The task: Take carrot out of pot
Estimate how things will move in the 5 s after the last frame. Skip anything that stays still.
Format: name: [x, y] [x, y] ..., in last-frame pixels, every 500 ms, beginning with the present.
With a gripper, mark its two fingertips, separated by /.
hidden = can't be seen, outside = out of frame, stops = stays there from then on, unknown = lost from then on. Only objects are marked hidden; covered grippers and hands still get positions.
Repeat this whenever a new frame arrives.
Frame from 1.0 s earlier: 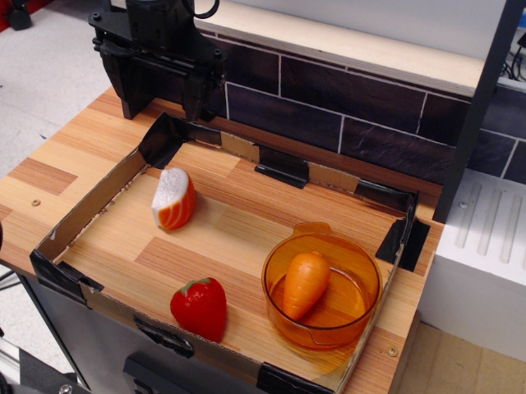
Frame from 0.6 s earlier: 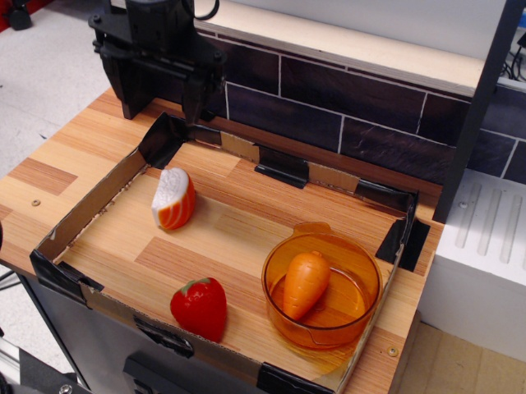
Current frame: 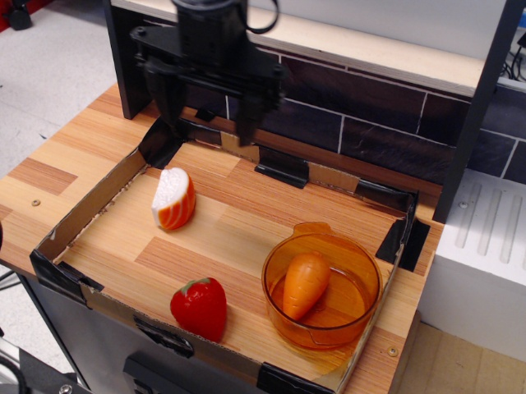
orange toy carrot: [305, 284] [305, 284] [305, 284] [304, 284] [302, 284] [306, 285] [318, 284] [305, 220] [285, 149] [256, 162] [256, 188]
black robot gripper: [170, 122]/[244, 144] [233, 202]/[312, 227] [274, 250]/[354, 270] [276, 274]/[355, 293] [275, 291]/[353, 309] [275, 301]/[346, 318] [288, 309]/[339, 319] [275, 245]/[327, 254] [256, 176]/[307, 181] [230, 189]/[276, 190] [232, 212]/[273, 213]

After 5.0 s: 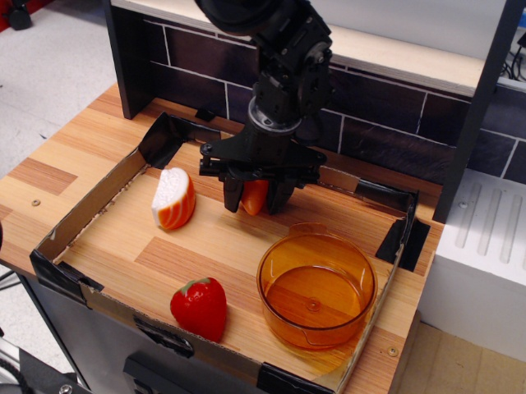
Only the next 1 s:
orange toy carrot: [256, 188] [248, 192] [238, 189]
black robot gripper: [232, 212]/[273, 213] [225, 204]/[280, 208] [224, 163]/[290, 169]

